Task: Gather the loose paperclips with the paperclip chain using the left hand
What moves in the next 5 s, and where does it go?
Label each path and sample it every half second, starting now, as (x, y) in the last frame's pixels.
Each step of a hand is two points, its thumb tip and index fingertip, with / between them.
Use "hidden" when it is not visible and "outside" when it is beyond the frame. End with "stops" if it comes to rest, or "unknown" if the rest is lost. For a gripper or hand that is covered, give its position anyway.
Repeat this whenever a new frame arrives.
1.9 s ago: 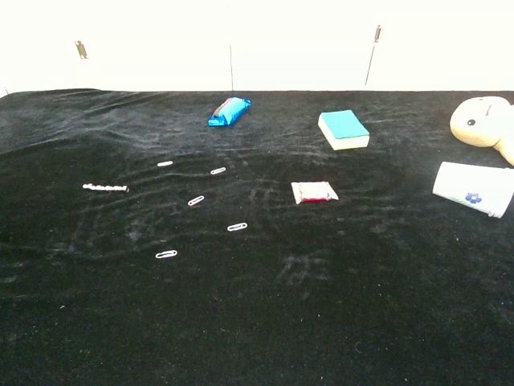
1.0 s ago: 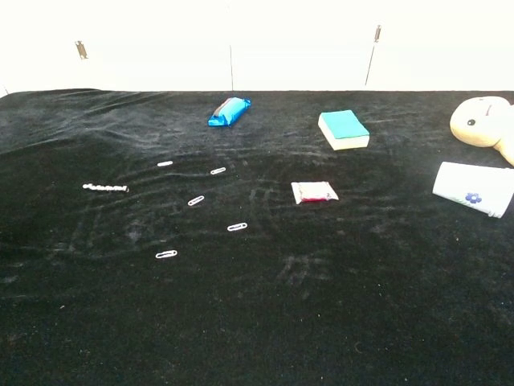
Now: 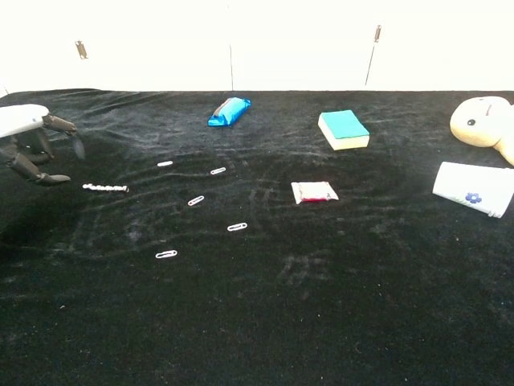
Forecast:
silver paperclip chain: (105, 188) (105, 188) (105, 188) (104, 190) (100, 184) (115, 176) (133, 185) (142, 216) (139, 235) (141, 242) (146, 210)
pale paperclip: (166, 254) (166, 254) (166, 254) (166, 254) (166, 254) (166, 254) (166, 254) (166, 254) (166, 254) (166, 251) (170, 213)
left robot hand: (70, 179)/(83, 158) (92, 187)/(102, 172) (102, 195)/(106, 185) (105, 194)/(101, 188) (100, 190)/(94, 183) (117, 182)/(110, 175) (135, 191)/(128, 185) (141, 222)/(136, 214) (138, 242)/(132, 234) (139, 248)/(133, 240) (147, 215)/(140, 208)

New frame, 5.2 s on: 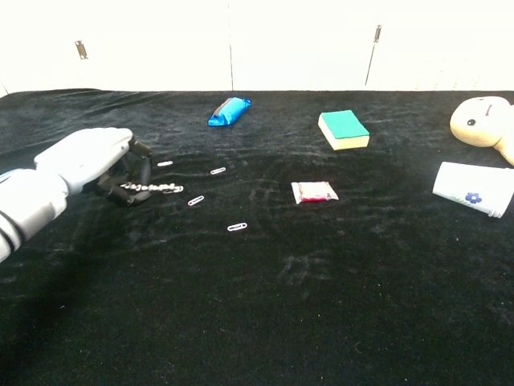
silver paperclip chain: (148, 187) (177, 190) (181, 190) (166, 163) (153, 160) (148, 158) (160, 163) (155, 196) (176, 209) (207, 210) (226, 216)
pale paperclip: (173, 190) (199, 192) (201, 193) (184, 166) (168, 163) (162, 162) (178, 169) (177, 204) (198, 218) (230, 221) (247, 227)
pale paperclip: (196, 200) (196, 200) (195, 194) (178, 167) (163, 164) (157, 162) (173, 170) (172, 205) (194, 219) (226, 221) (243, 227)
pale paperclip: (165, 164) (165, 164) (165, 164) (165, 164) (165, 164) (161, 163) (177, 172) (176, 207) (197, 221) (228, 223) (246, 229)
left robot hand: (150, 193)/(144, 187) (178, 196)/(172, 189) (181, 197)/(175, 190) (164, 169)/(158, 163) (150, 165)/(144, 159) (143, 162)/(138, 157) (157, 168)/(153, 162) (152, 202)/(148, 194) (173, 215)/(169, 207) (205, 216)/(201, 208) (224, 221)/(220, 214)

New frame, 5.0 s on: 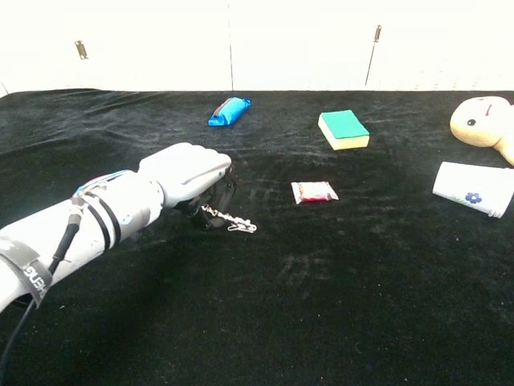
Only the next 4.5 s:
silver paperclip chain: (226, 216) (224, 221) (218, 216) (198, 186) (173, 149) (116, 131) (91, 150) (89, 167) (97, 182) (97, 182)
pale paperclip: (247, 227) (246, 224) (239, 224) (219, 195) (194, 155) (141, 135) (115, 152) (111, 172) (112, 186) (112, 186)
pale paperclip: (243, 227) (240, 225) (234, 224) (216, 194) (191, 155) (137, 136) (110, 154) (107, 173) (108, 188) (108, 188)
pale paperclip: (246, 229) (243, 226) (238, 226) (218, 196) (194, 157) (139, 137) (113, 154) (110, 176) (108, 190) (108, 190)
pale paperclip: (237, 227) (237, 227) (231, 224) (209, 200) (184, 162) (130, 142) (106, 160) (104, 174) (108, 187) (108, 187)
left robot hand: (224, 221)/(220, 214) (223, 228)/(218, 220) (217, 221)/(212, 214) (197, 191)/(192, 184) (172, 154)/(167, 147) (116, 139)/(111, 130) (92, 157)/(86, 150) (82, 166)/(91, 129) (74, 165)/(90, 96) outside

